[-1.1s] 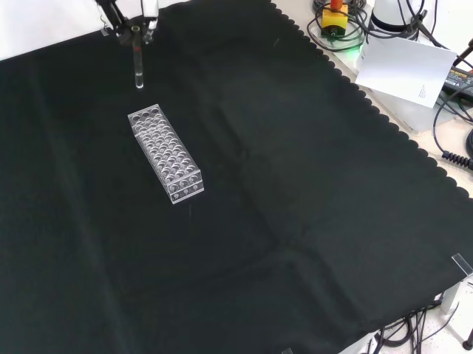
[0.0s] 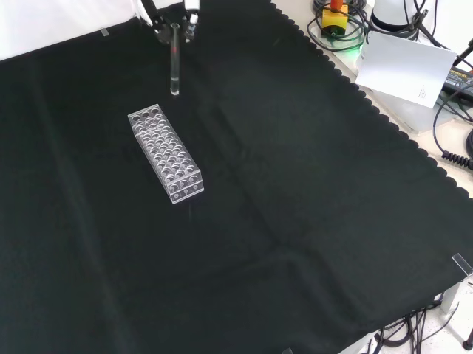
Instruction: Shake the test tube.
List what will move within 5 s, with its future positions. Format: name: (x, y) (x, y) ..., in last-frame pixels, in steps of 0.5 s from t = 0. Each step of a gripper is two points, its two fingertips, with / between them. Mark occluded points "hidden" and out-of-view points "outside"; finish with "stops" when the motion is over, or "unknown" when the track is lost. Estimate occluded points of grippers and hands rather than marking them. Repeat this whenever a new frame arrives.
clear glass test tube: (174, 60) (180, 74) (169, 52) (153, 8) (152, 15) (162, 47) (172, 77) (165, 70) (149, 41) (140, 12) (146, 31)
black and white robot gripper: (167, 38)/(183, 35) (173, 51)/(189, 48) (165, 43)/(181, 40) outside outside outside (163, 56)/(180, 52) (157, 50)/(174, 47) (141, 23)/(157, 20) outside (137, 14)/(152, 11)

